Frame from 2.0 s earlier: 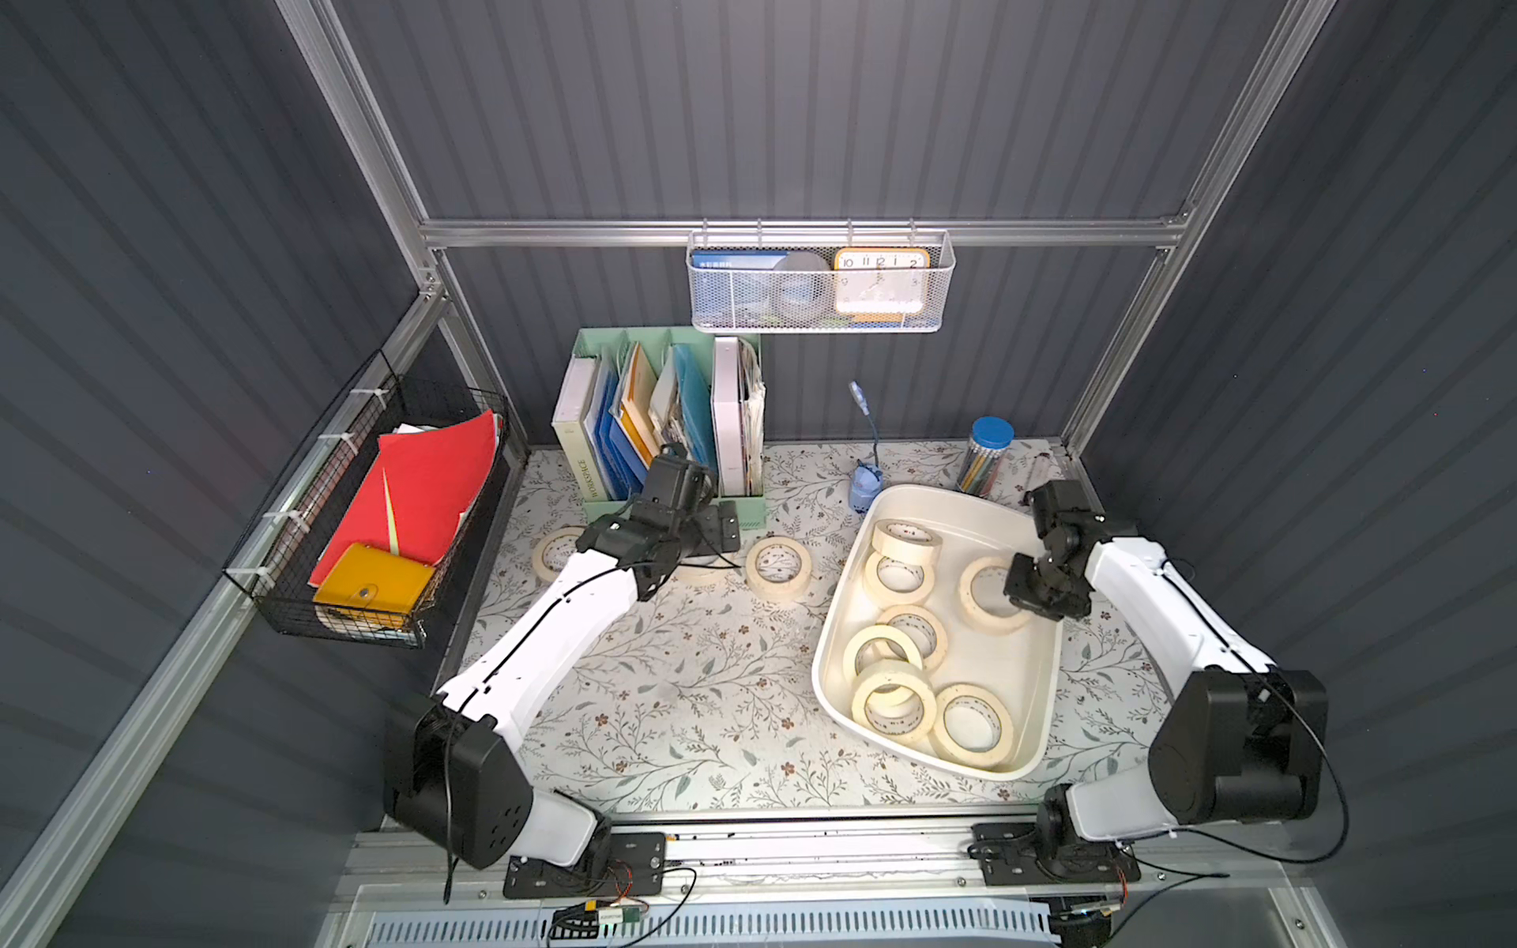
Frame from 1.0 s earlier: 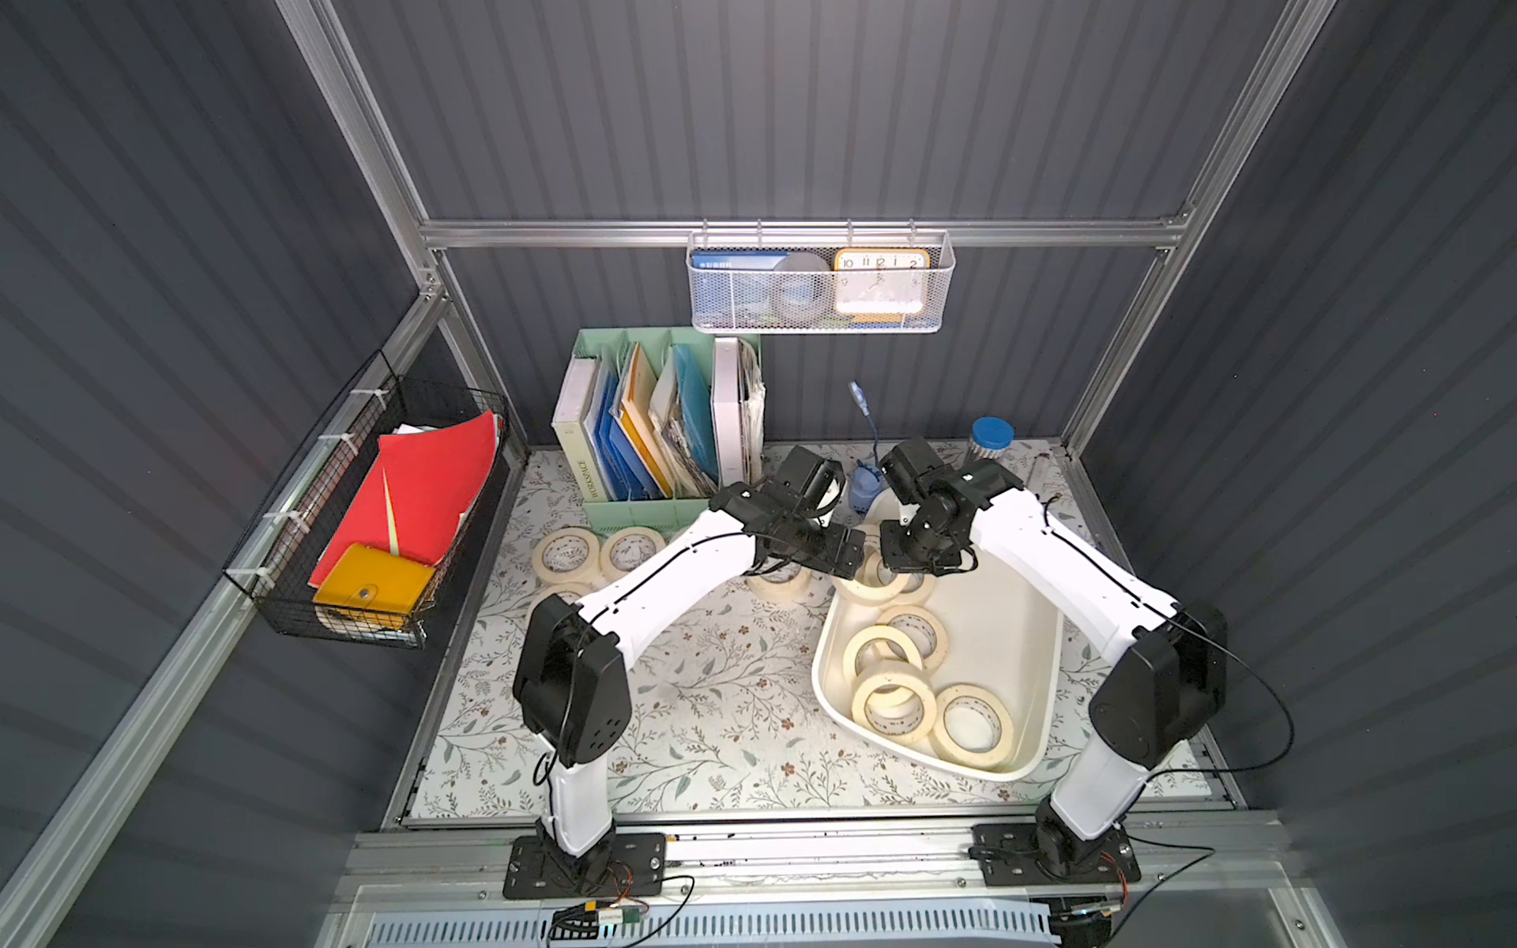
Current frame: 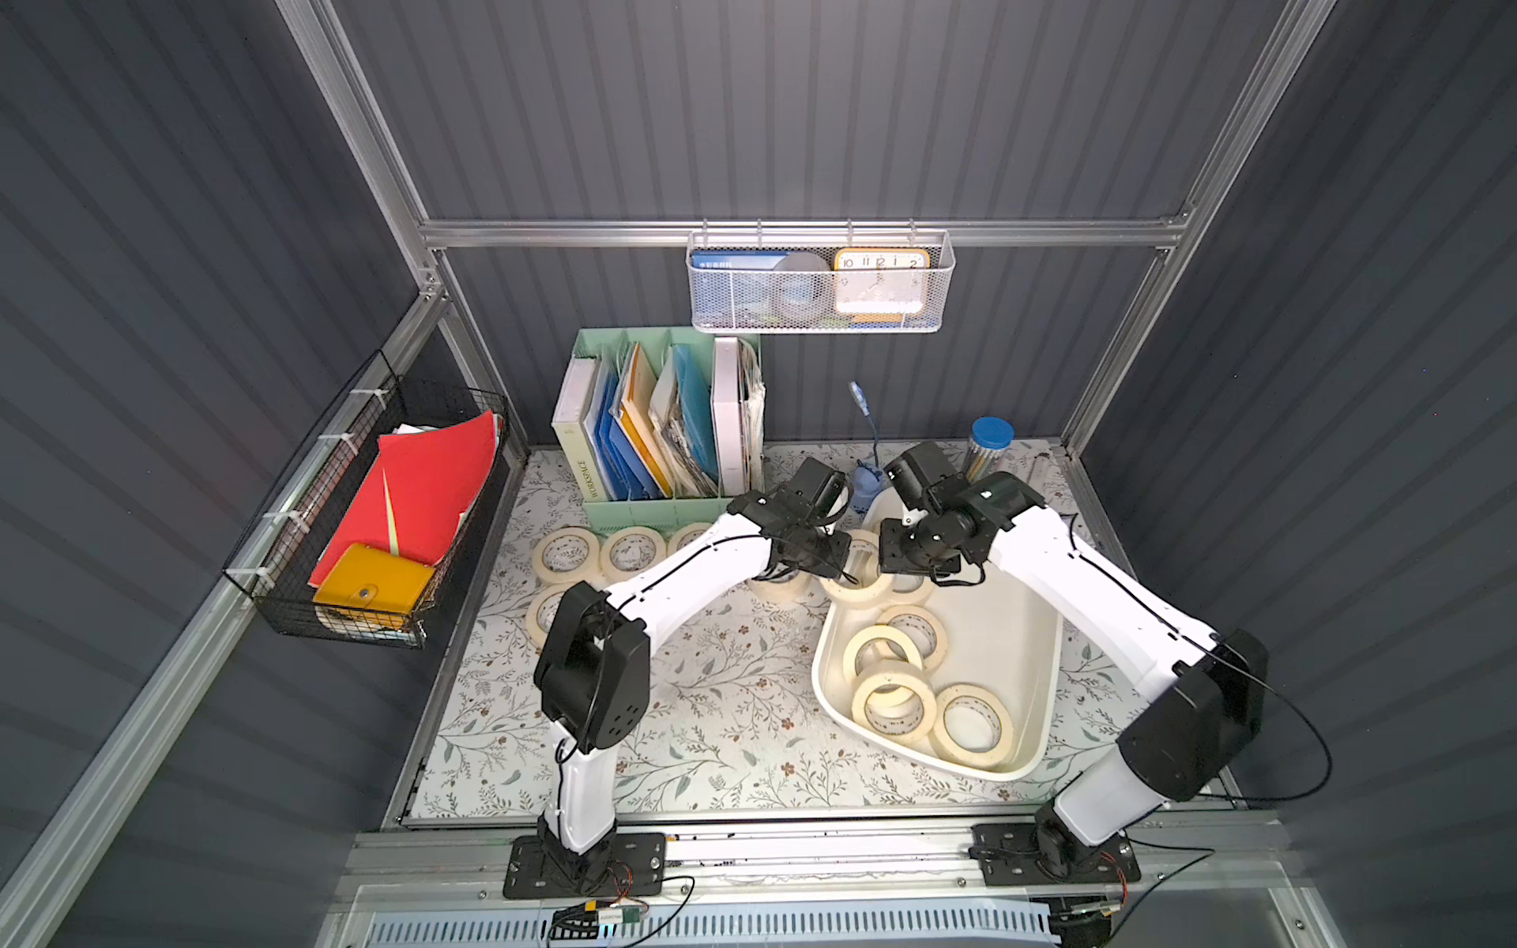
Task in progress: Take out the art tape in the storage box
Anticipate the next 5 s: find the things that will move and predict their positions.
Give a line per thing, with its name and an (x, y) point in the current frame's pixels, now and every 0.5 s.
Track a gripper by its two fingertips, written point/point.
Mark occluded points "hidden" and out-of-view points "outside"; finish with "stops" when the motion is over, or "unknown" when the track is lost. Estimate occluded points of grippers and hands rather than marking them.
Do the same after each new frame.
cream tape roll: (856, 566) (754, 583) (655, 605) (639, 618) (635, 621) (635, 621) (635, 621) hidden hidden hidden hidden
robot's left gripper: (830, 556)/(840, 559) (715, 561)/(726, 561) (615, 643)/(626, 638) (608, 643)/(618, 637) (593, 642)/(626, 625) (656, 575)/(698, 565) (748, 576)/(788, 571) (784, 577)/(822, 573) (783, 569)/(821, 569) (755, 557)/(792, 557) (758, 538)/(797, 542)
robot's right gripper: (881, 559)/(909, 560) (929, 534)/(963, 539) (945, 553)/(979, 559) (951, 559)/(985, 565) (952, 561)/(985, 567) (957, 561)/(991, 568) (945, 595)/(977, 602) (924, 626)/(954, 632) (922, 637)/(947, 642) (938, 638)/(951, 640) (952, 627)/(966, 629)

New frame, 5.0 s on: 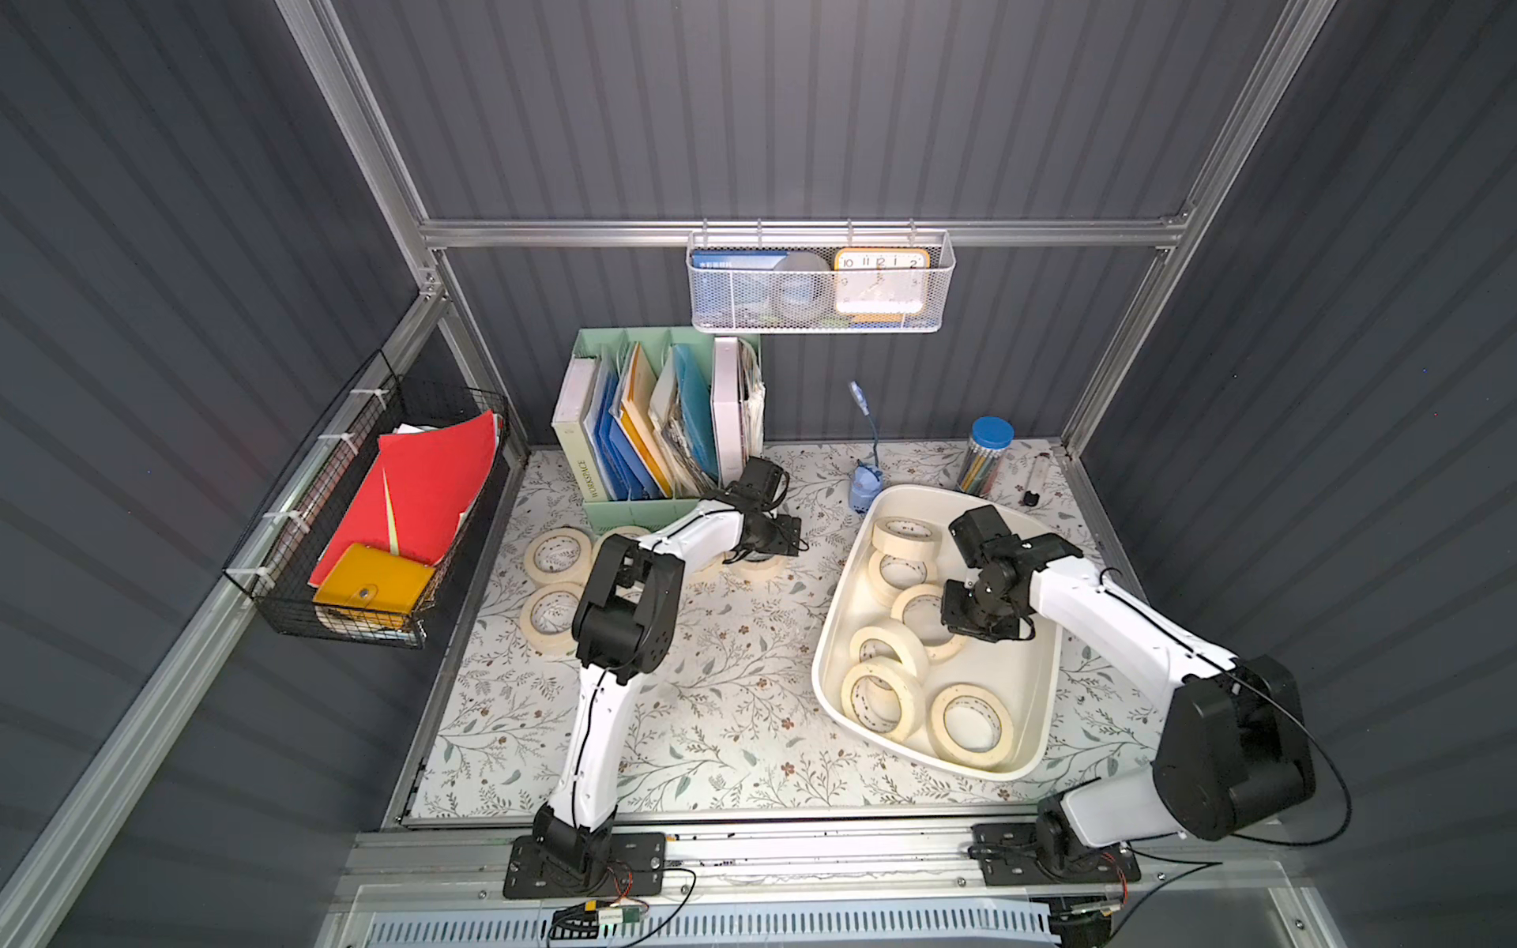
cream tape roll: (929, 621) (946, 607) (917, 571) (898, 566) (885, 566) (830, 574) (747, 587) (712, 598) (708, 606) stops
cream tape roll: (889, 652) (920, 656) (913, 640) (898, 633) (892, 633) (885, 633) (879, 633) stops
robot's left gripper: (758, 538)/(797, 542) (749, 523)/(796, 533) (821, 518)/(868, 532) (834, 547)/(880, 563) (849, 552)/(865, 557) (839, 552)/(855, 558) (705, 558)/(722, 558) (690, 607)/(706, 606) (683, 620)/(698, 618) (671, 616)/(685, 615) (652, 610)/(689, 606)
robot's right gripper: (952, 627)/(966, 629) (974, 611)/(988, 613) (941, 576)/(954, 577) (917, 567)/(930, 567) (900, 568)/(913, 568) (898, 554)/(932, 556) (948, 543)/(985, 550) (950, 567)/(986, 573) (953, 574)/(989, 580) (942, 628)/(978, 633) (967, 674)/(1006, 677)

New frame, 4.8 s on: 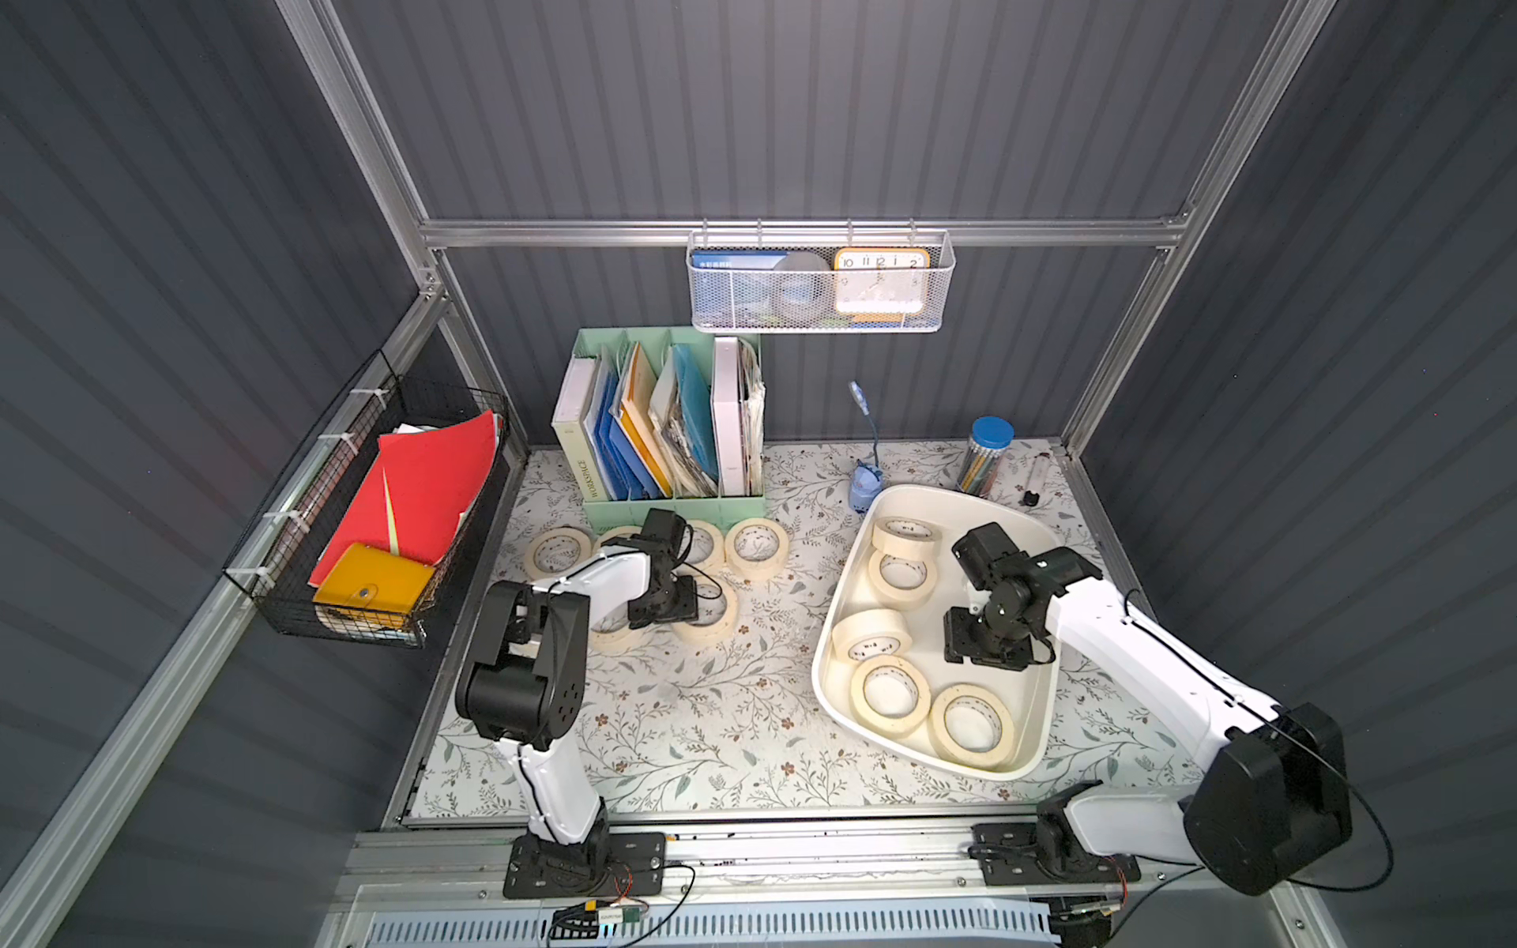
cream tape roll: (972, 723) (972, 723) (967, 700) (956, 670) (924, 610) (896, 562) (888, 559) (862, 551) (766, 519) (767, 550) (769, 581)
robot's left gripper: (656, 617)/(689, 614) (658, 565)/(697, 561) (659, 554)/(699, 550) (670, 547)/(711, 544) (757, 516)/(804, 523) (834, 527)/(880, 542) (853, 540)/(873, 547) (846, 543)/(857, 547) (737, 516)/(749, 517) (751, 563)/(762, 565) (754, 589)/(765, 591)
robot's right gripper: (947, 656)/(983, 660) (973, 707)/(1013, 710) (976, 715)/(1007, 718) (989, 672)/(1002, 674) (962, 576)/(975, 577) (917, 561)/(929, 561) (909, 560)/(921, 560) (903, 549)/(934, 551) (950, 542)/(986, 549) (956, 571)/(992, 578) (949, 577)/(984, 582)

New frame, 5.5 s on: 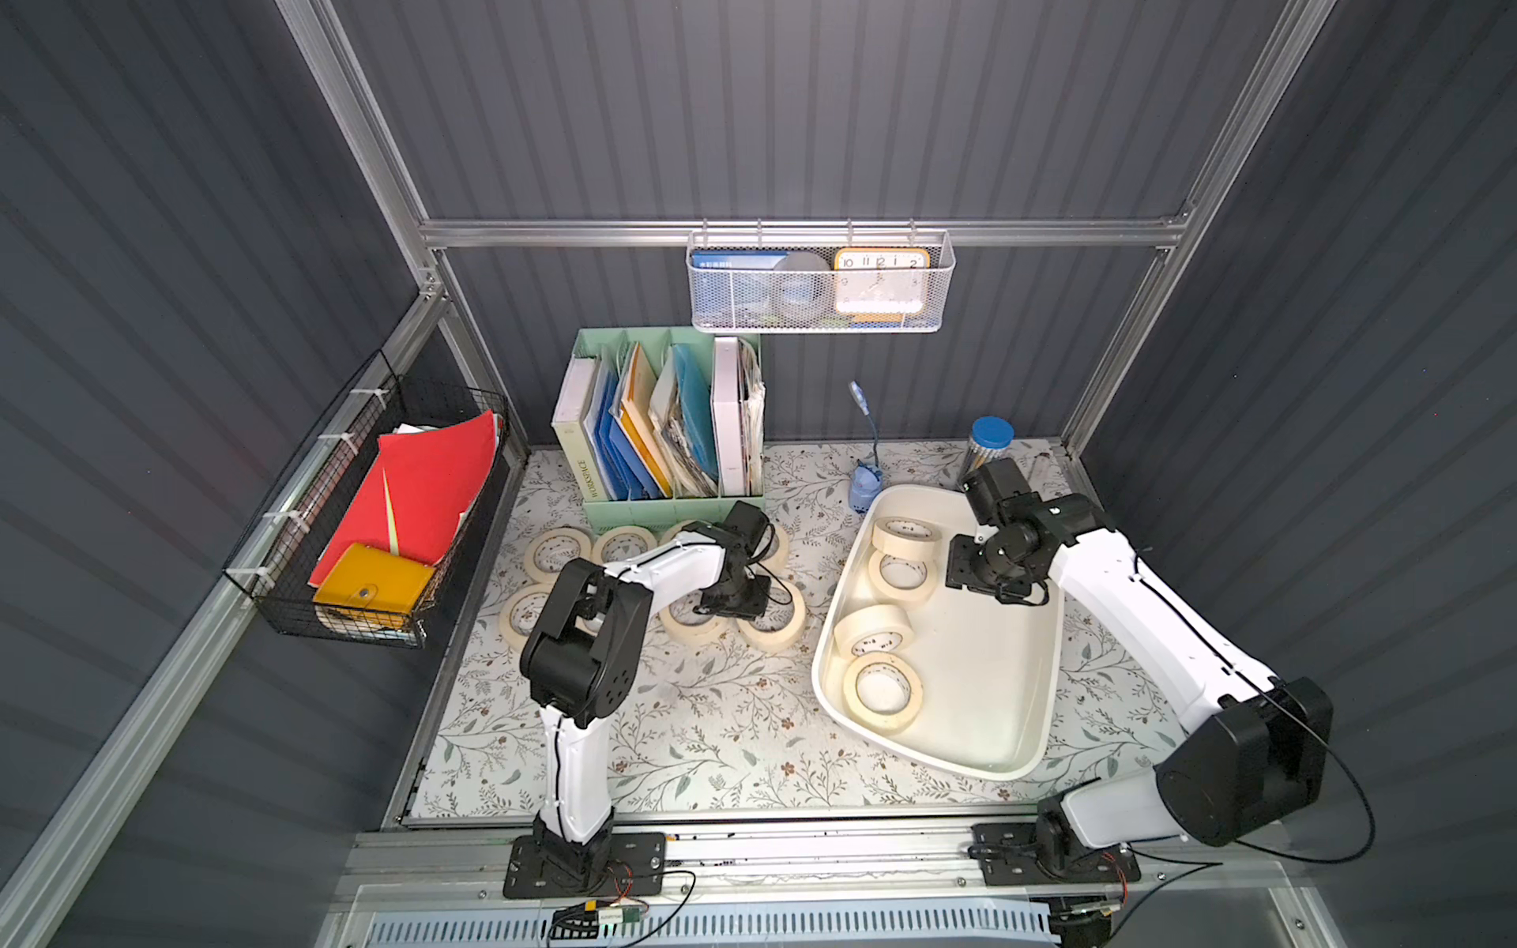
cream tape roll: (882, 690) (882, 690) (882, 690) (882, 687) (902, 651) (908, 604) (889, 592) (877, 588) (853, 583) (770, 606) (668, 653)
robot's left gripper: (744, 611)/(754, 613) (726, 605)/(762, 611) (731, 554)/(774, 560) (723, 561)/(778, 572) (735, 552)/(792, 566) (792, 537)/(847, 557) (832, 564)/(881, 585) (850, 578)/(855, 579) (834, 573)/(845, 576) (696, 583)/(709, 582) (579, 712)/(588, 702)
robot's right gripper: (950, 577)/(985, 583) (942, 596)/(976, 602) (916, 679)/(950, 683) (892, 681)/(922, 686) (936, 668)/(949, 669) (934, 606)/(949, 606) (913, 596)/(927, 596) (900, 592)/(914, 593) (890, 573)/(928, 574) (917, 553)/(957, 556) (914, 564)/(952, 567)

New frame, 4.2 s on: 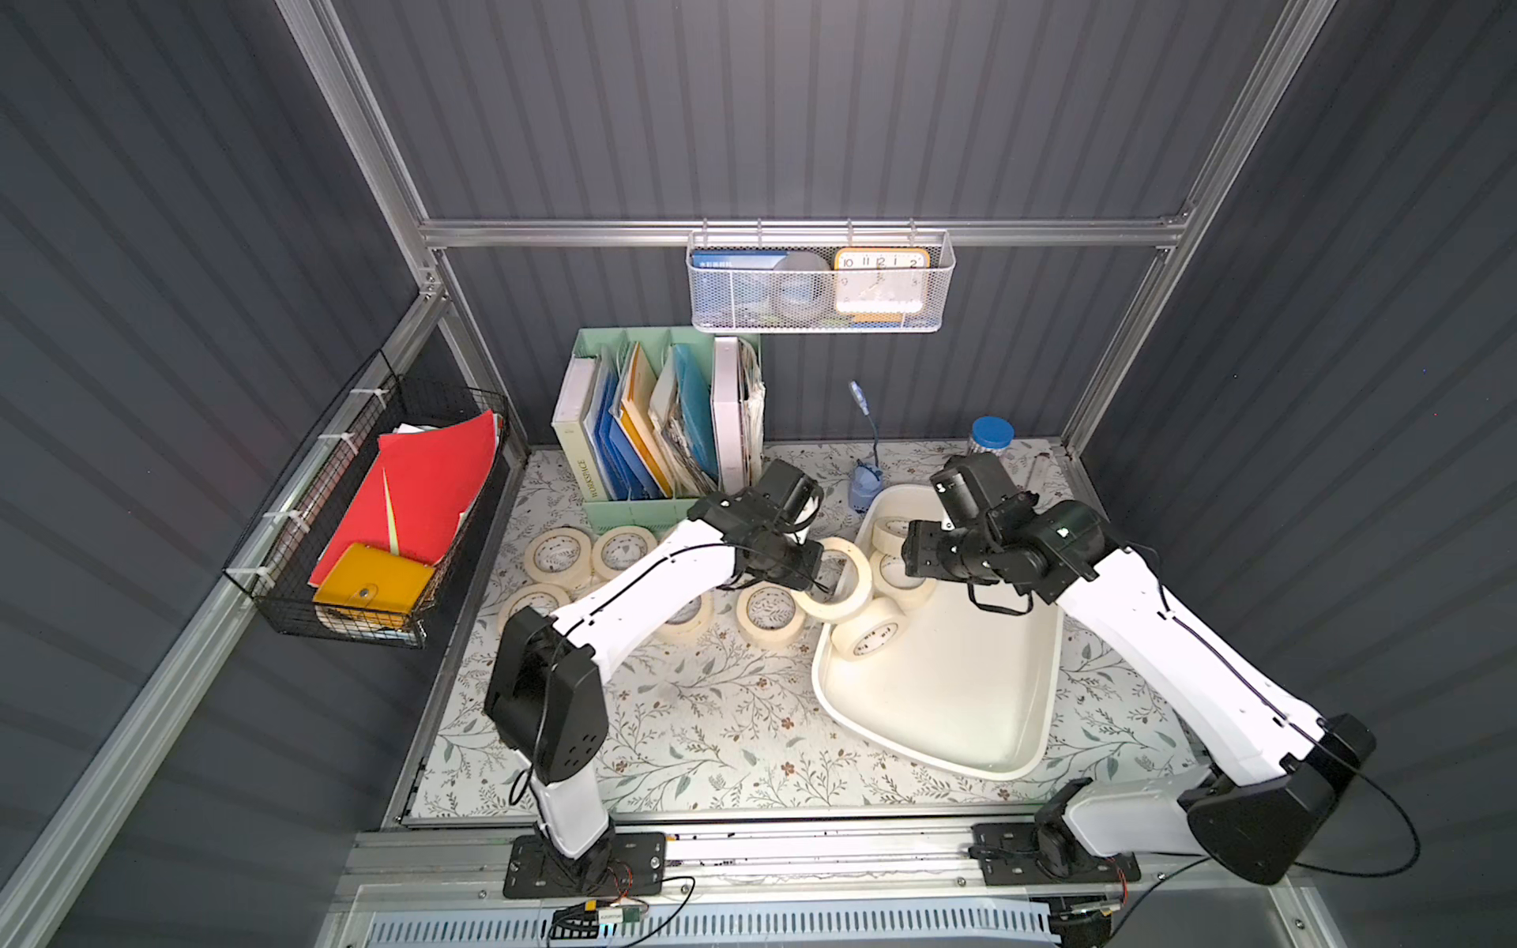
cream tape roll: (832, 578) (729, 625) (626, 671) (579, 693) (571, 698) stops
cream tape roll: (868, 628) (868, 628) (868, 628) (868, 628) (868, 628) (867, 628) (863, 627) (856, 630) (851, 628) (870, 626) (915, 609)
robot's left gripper: (801, 570)/(812, 573) (622, 640)/(633, 634) (567, 736)/(574, 725) (554, 731)/(558, 719) (545, 763)/(565, 714) (527, 694)/(570, 640) (578, 645)/(633, 610) (594, 627)/(649, 596) (605, 610)/(660, 581) (649, 568)/(710, 554) (793, 539)/(854, 550)
robot's right gripper: (904, 551)/(944, 554) (916, 558)/(955, 562) (914, 571)/(951, 576) (916, 593)/(952, 598) (913, 593)/(948, 598) (915, 640)/(951, 644) (885, 635)/(920, 641) (862, 615)/(893, 623) (850, 625)/(875, 631) (895, 632)/(907, 634) (940, 614)/(953, 615)

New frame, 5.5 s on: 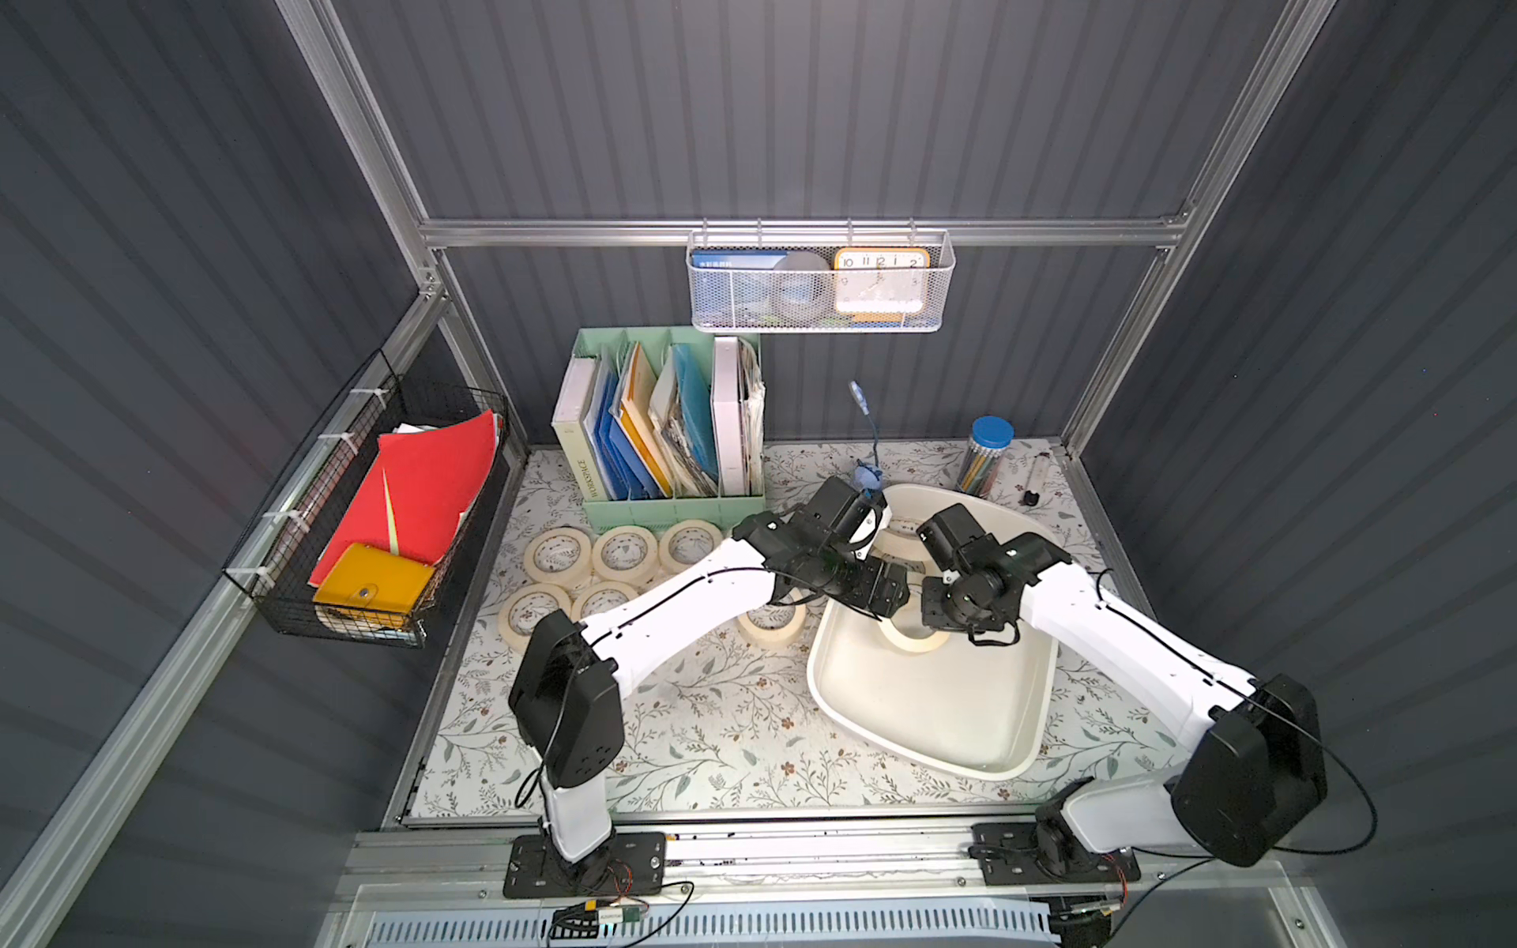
cream tape roll: (915, 611) (898, 611) (887, 609) (858, 597) (751, 649) (674, 685) (651, 691) (644, 687) stops
robot's left gripper: (855, 580)/(907, 598) (850, 586)/(892, 603) (861, 600)/(873, 605) (830, 583)/(842, 588) (681, 613)/(696, 612) (628, 701)/(642, 694) (611, 706)/(623, 697) (596, 709)/(625, 684) (592, 672)/(637, 634) (646, 593)/(704, 575) (683, 551)/(743, 546)
robot's right gripper: (937, 615)/(951, 616) (922, 616)/(934, 617) (913, 611)/(926, 612) (942, 579)/(972, 584) (955, 581)/(984, 588) (942, 586)/(970, 592) (940, 589)/(968, 595) (943, 594)/(970, 601) (918, 589)/(942, 597) (912, 581)/(936, 589) (925, 589)/(936, 593)

